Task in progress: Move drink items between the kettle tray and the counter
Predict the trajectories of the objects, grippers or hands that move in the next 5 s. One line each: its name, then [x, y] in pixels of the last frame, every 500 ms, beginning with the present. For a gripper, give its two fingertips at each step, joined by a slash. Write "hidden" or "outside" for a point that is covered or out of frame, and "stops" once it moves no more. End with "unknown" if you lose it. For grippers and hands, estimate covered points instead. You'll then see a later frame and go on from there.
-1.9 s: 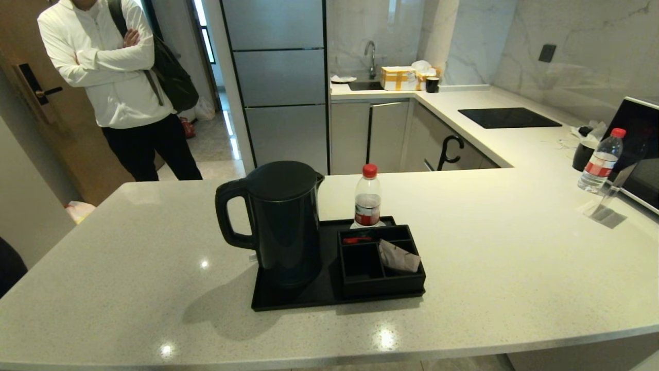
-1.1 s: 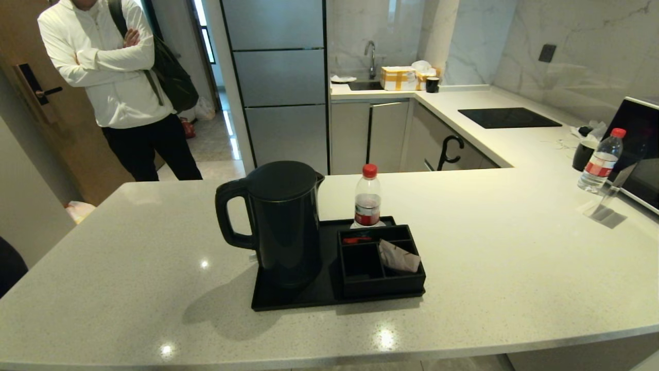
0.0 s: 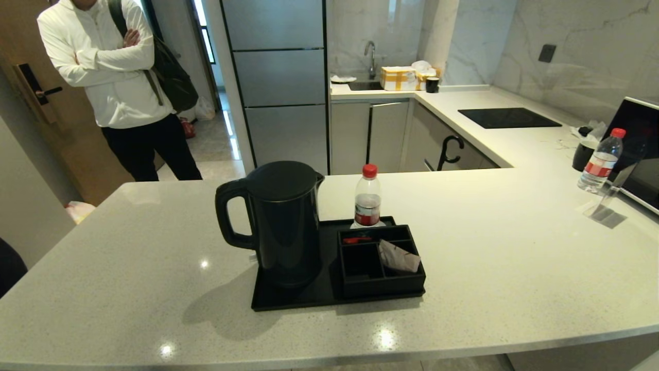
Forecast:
robot's left gripper: outside outside [105, 318]/[108, 318] [179, 251]/[181, 251] [190, 249]/[214, 253] [190, 231]/[232, 237] [194, 226]/[243, 230] [191, 223]/[243, 224] [190, 222]/[242, 222] [188, 219]/[239, 219] [200, 219]/[229, 219]

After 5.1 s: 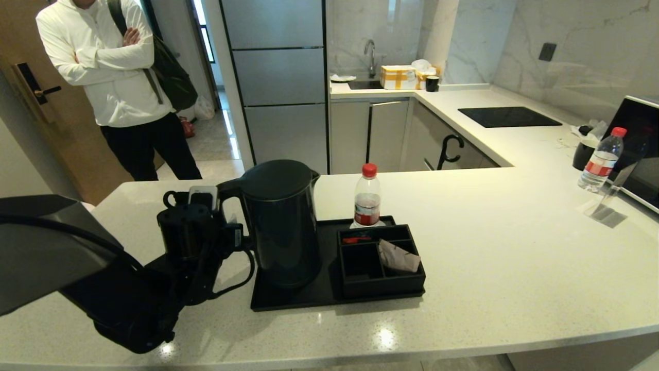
black electric kettle: [276, 223] [275, 224] [280, 222] [275, 212] [250, 206] [201, 215] [179, 224] [176, 236] stops
robot's left gripper: [202, 219]/[228, 219] [212, 215]/[224, 215] [217, 204]/[229, 204] [214, 194]/[226, 193] [178, 189]/[191, 187] [132, 201]/[146, 199] [112, 214]/[127, 212] [113, 231]/[127, 228] [116, 243]/[129, 241] [117, 249]/[131, 246] [112, 253]/[126, 250]

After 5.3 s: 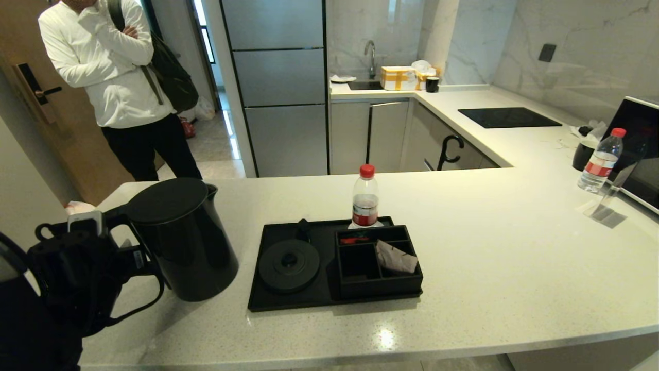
black electric kettle: [178, 238] [177, 239] [178, 239] [175, 239] [167, 240] [164, 241] [164, 241] [164, 241] [163, 241] [167, 239] [173, 238]
robot's left gripper: [110, 253]/[124, 251] [111, 256]/[125, 253] [116, 257]/[131, 254] [104, 261]/[119, 257] [91, 262]/[107, 258] [99, 271]/[115, 267] [103, 275]/[119, 272] [105, 277]/[121, 274] [97, 278]/[131, 272] [85, 278]/[137, 269] [82, 277]/[143, 267]

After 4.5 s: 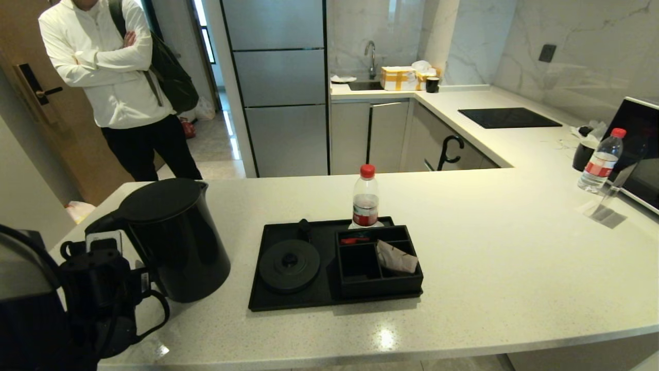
robot's left gripper: [85, 278]/[138, 269] [82, 277]/[144, 266] [73, 280]/[142, 267] [70, 281]/[141, 268] [81, 279]/[153, 269] [72, 284]/[149, 273] [45, 277]/[121, 263] [30, 251]/[35, 250] outside outside outside

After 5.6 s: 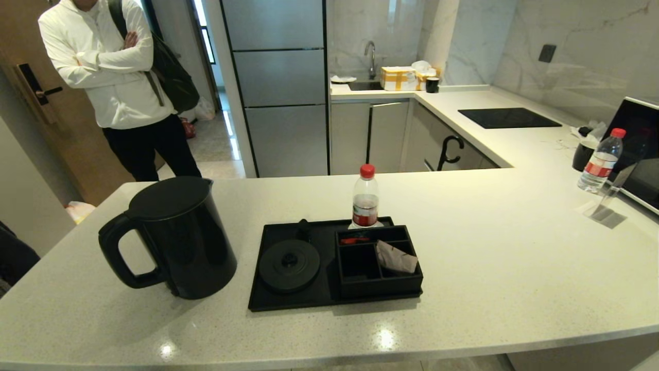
robot's right gripper: outside outside outside outside outside outside outside outside [646, 269]/[648, 269] [516, 238]/[517, 238] [487, 233]/[487, 232]

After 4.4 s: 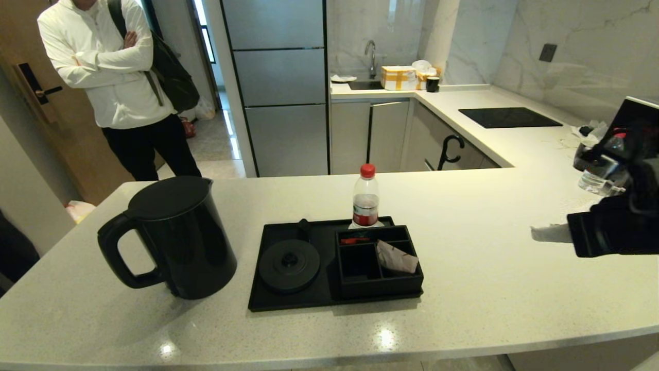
pale tea packet: [395, 259] [395, 259] [395, 259] [395, 259] [395, 259] [395, 259] [395, 259] [395, 259] [395, 259] [414, 231] [440, 193]
robot's right gripper: [530, 238]/[531, 238] [494, 233]/[495, 233] [452, 245]/[452, 244] [414, 262]/[421, 248] [388, 269]/[403, 244] [386, 274]/[403, 246] [384, 278]/[402, 248] [388, 272]/[399, 253] [393, 264]/[394, 263] [394, 244]/[395, 244] [420, 193]/[421, 192]

